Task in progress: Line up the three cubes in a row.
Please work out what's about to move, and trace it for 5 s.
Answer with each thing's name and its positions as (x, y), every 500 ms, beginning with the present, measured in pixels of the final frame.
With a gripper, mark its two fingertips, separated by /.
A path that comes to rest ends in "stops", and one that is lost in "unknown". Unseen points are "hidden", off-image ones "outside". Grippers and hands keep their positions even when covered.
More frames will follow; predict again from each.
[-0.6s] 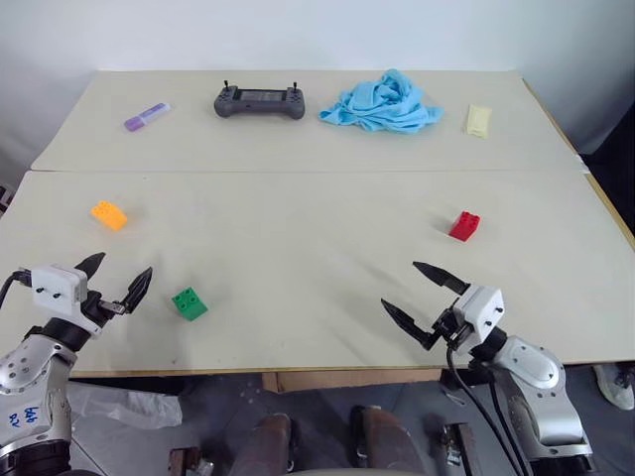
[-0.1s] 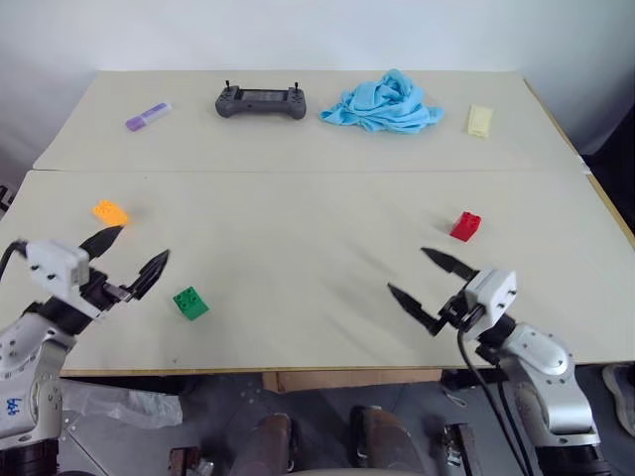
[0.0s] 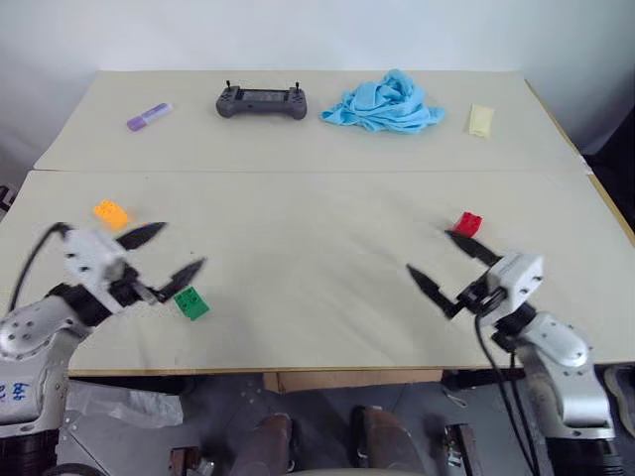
red toy brick: (465, 226) (464, 225) (464, 223) (427, 210) (378, 207) (359, 264) (360, 264) (362, 265) (364, 265) (366, 266) (371, 266)
green toy brick: (190, 303) hidden hidden hidden hidden hidden (183, 308) (184, 308) (186, 307) (203, 295) (272, 275)
orange toy brick: (110, 215) (109, 216) (107, 217) (103, 219) (97, 221) (97, 221) (98, 221) (99, 220) (100, 220) (107, 217) (111, 215)
left gripper: (167, 223)/(206, 258) (210, 239)/(238, 280) (252, 256)/(270, 302) (258, 260)/(275, 307) (253, 262)/(271, 308) (241, 260)/(263, 305) (210, 247)/(238, 289) (197, 266)/(222, 298) (185, 285)/(205, 308) (195, 284)/(210, 302) (270, 263)/(275, 282)
right gripper: (443, 230)/(406, 264) (459, 227)/(427, 245) (475, 225)/(449, 226) (438, 206)/(418, 207) (384, 195)/(370, 205) (354, 247)/(353, 272) (353, 239)/(354, 285) (347, 251)/(350, 303) (340, 263)/(346, 321) (352, 267)/(354, 326) (398, 264)/(388, 317)

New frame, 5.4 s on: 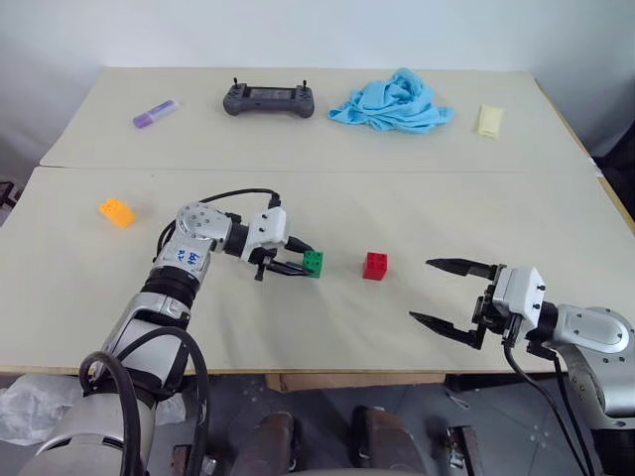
orange toy brick: (118, 212) (118, 212) (118, 212) (115, 213) (104, 217) (110, 214) hidden hidden hidden (252, 259) (251, 260)
left gripper: (315, 251)/(314, 272) (202, 275)/(224, 286) (89, 299)/(134, 300) (35, 298)/(92, 290) (69, 222)/(117, 214) (98, 222)/(133, 205) (114, 219)/(131, 211) (170, 228)/(183, 232) (226, 237)/(234, 253) (256, 243)/(260, 267) (243, 222)/(247, 258)
right gripper: (426, 261)/(409, 311) (389, 250)/(377, 303) (352, 239)/(345, 295) (330, 230)/(326, 287) (334, 230)/(327, 286) (339, 230)/(330, 285) (344, 233)/(334, 287) (362, 235)/(350, 289) (380, 238)/(365, 291) (395, 243)/(380, 296) (401, 246)/(388, 300)

